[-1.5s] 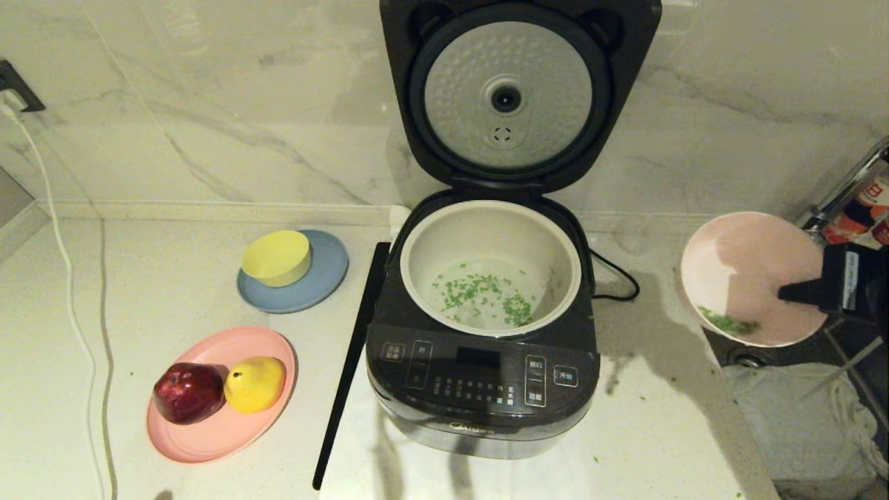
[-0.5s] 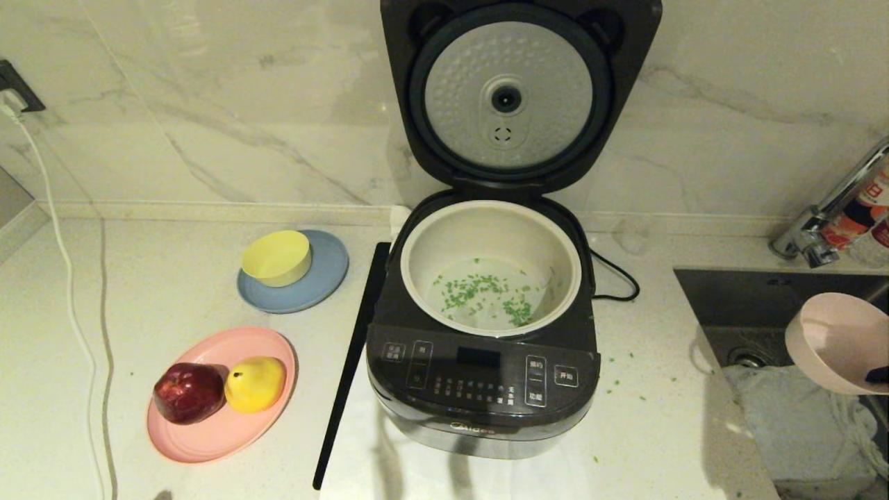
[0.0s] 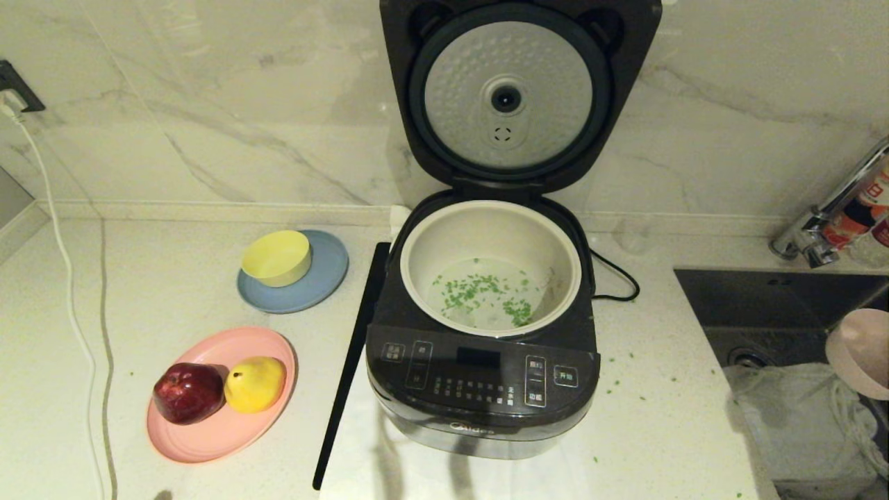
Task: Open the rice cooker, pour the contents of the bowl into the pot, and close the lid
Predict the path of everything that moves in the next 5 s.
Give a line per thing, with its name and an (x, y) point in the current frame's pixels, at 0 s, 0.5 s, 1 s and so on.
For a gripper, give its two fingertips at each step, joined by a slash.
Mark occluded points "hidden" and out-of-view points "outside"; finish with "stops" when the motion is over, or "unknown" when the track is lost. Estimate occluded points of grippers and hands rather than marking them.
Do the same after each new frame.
pink bowl: (879, 353) hidden hidden hidden hidden (888, 343) (881, 343) (830, 336) (778, 317) (741, 303) (715, 292)
black robot gripper: outside outside outside outside outside outside outside (829, 358)/(836, 365) (797, 341)/(804, 348) (761, 327)/(768, 334) (736, 311)/(743, 319)

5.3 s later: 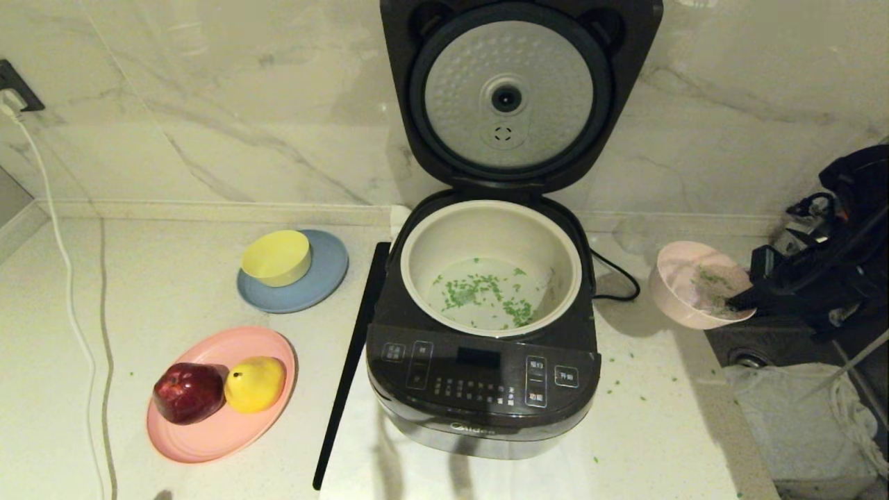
pink bowl: (703, 285) (680, 272) (657, 260) (633, 254) (611, 251) (587, 249) (564, 252) (546, 260) (529, 266) (516, 264) (508, 252)
black robot gripper: (725, 301)/(732, 310) (702, 288)/(709, 297) (678, 275)/(685, 284) (657, 266)/(664, 274) (636, 262)/(643, 270) (611, 260)/(618, 269) (588, 262)/(595, 270) (571, 271)/(578, 278) (556, 277)/(564, 284) (543, 276)/(552, 282) (532, 260)/(540, 266)

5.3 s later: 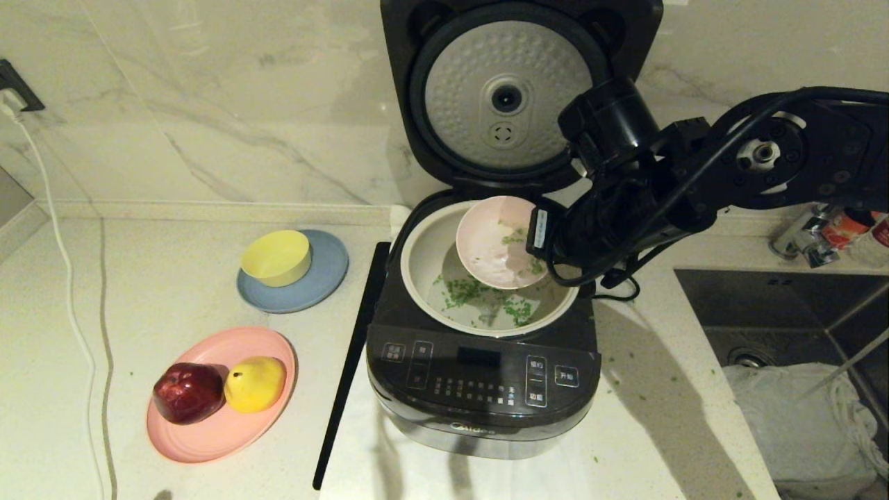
pink bowl: (506, 242) (517, 221) (515, 210) (506, 192) (507, 186) (508, 185) (504, 190) (502, 190) (503, 185) (505, 177) (503, 176)
black robot gripper: (526, 247)/(535, 253) (532, 227)/(541, 231) (526, 219)/(538, 222) (519, 205)/(531, 204) (522, 201)/(535, 197) (526, 202)/(540, 196) (526, 207)/(538, 200) (525, 208)/(537, 199) (526, 203)/(539, 195) stops

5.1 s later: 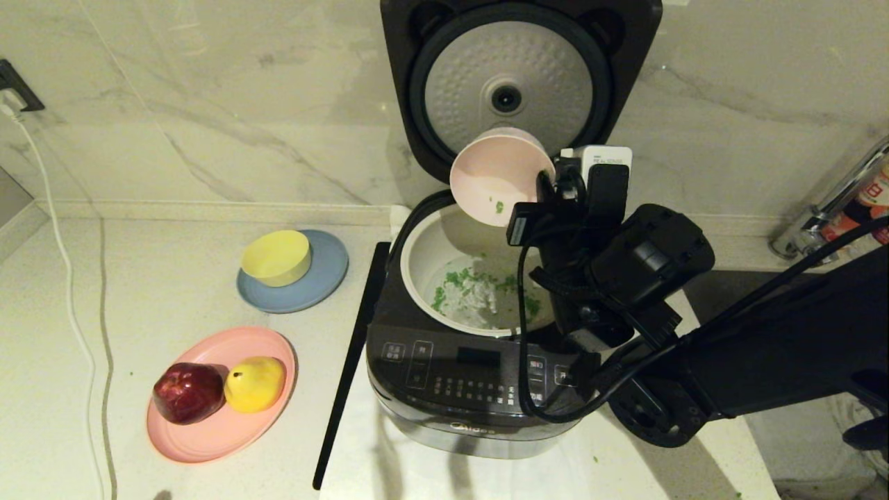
pink bowl: (503, 176) (491, 189) (486, 194) (483, 198) (484, 199) (487, 194) (486, 196) (486, 197) (487, 194) (488, 190) (489, 187)
black robot gripper: (529, 201)/(542, 192) (520, 213)/(531, 202) (517, 215)/(527, 205) (515, 218)/(525, 209) (515, 217)/(525, 208) (512, 211)/(522, 201) (507, 213)/(517, 203) (505, 213)/(515, 204) (506, 210)/(516, 201) (508, 206)/(517, 197) (510, 204)/(520, 194)

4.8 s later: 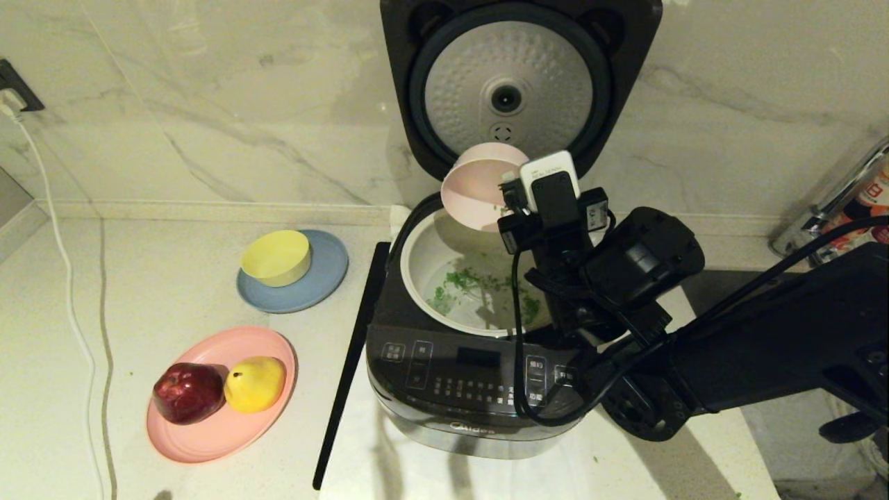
pink bowl: (489, 186) (490, 187) (486, 174) (509, 180) (590, 229) (675, 281) (760, 343) (718, 382) (678, 399) (671, 407) (671, 407)
black robot gripper: (508, 203)/(518, 193) (512, 205)/(522, 196) (517, 191)/(528, 180) (544, 193)/(557, 184) (618, 230)/(632, 231) (699, 275)/(712, 283) (783, 348)/(792, 356) (738, 391)/(746, 398) (699, 410)/(707, 415) (687, 418)/(703, 421) (684, 399)/(705, 401)

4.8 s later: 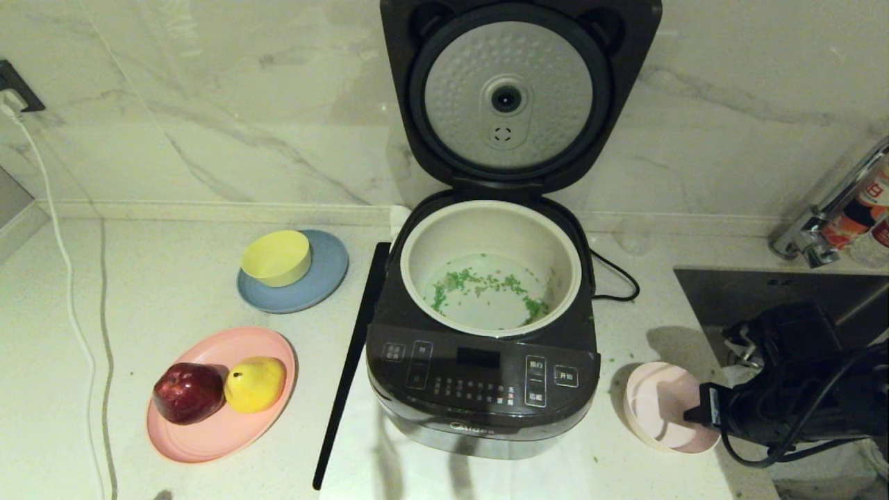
black robot gripper: (682, 415)/(708, 417) (687, 374)/(699, 378) (772, 338)/(780, 346) (828, 331)/(836, 337) outside outside (846, 280)/(865, 280) (827, 257)/(854, 255) (812, 242)/(841, 242) (808, 226)/(837, 228) (810, 210)/(839, 219)

